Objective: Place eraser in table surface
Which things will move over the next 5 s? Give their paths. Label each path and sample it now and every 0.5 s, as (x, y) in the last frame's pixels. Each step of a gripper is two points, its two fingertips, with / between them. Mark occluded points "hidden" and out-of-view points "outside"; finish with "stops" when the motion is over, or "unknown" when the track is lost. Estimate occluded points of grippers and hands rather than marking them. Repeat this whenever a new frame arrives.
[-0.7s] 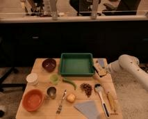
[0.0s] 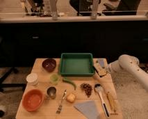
wooden eraser with black felt: (100, 70) (101, 71) (103, 71) (105, 72) (106, 74) (106, 75) (105, 76) stops
robot's right gripper: (101, 72)/(101, 72) (102, 72)/(103, 72) (104, 73)/(105, 73) (107, 75)/(107, 74) (108, 76)/(108, 76) (107, 77)/(107, 77) (105, 78)/(106, 77) (105, 78)/(106, 78) (105, 78)/(106, 78) stops

